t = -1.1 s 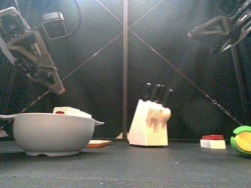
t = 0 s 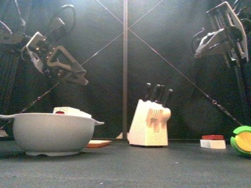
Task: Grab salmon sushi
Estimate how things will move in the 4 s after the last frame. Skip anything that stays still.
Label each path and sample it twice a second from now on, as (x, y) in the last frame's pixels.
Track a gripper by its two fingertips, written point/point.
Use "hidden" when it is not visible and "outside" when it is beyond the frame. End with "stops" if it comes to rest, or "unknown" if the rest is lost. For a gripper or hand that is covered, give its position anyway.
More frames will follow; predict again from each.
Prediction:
left gripper: (87, 82)/(85, 84) (84, 86)/(82, 88) (80, 91)/(78, 92) (78, 92)/(76, 94) (78, 94)/(76, 96) stops
right gripper: (196, 57)/(198, 56) (203, 80)/(209, 82) (211, 103)/(221, 108) (205, 119)/(222, 125) (201, 131)/(218, 137) (204, 144)/(222, 142) (205, 146)/(222, 143) (206, 147)/(221, 143) (208, 147)/(220, 143)

